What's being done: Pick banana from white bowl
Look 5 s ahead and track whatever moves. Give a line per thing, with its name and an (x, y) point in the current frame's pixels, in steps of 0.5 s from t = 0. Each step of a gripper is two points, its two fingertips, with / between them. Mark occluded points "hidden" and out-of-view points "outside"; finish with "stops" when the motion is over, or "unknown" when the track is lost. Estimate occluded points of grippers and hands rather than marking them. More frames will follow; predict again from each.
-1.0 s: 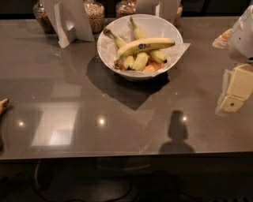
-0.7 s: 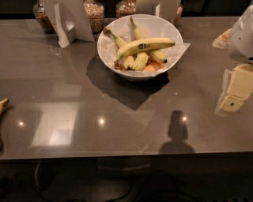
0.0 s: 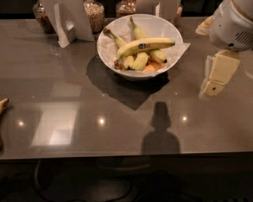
yellow banana with blue sticker: (143, 46) (143, 46) (143, 46) (143, 46) (143, 46) (143, 46) (143, 46) (143, 46) (142, 47) (144, 47) (149, 47)
robot gripper with beige fingers: (204, 97)/(198, 32) (189, 77)/(178, 16) (171, 62)/(161, 11) (156, 53)/(150, 13) (150, 53)/(147, 19) (146, 55)/(146, 24) (146, 58)/(146, 30) (146, 57)/(145, 36) (145, 51)/(144, 39) (148, 52)/(146, 40) (153, 51)/(150, 39)

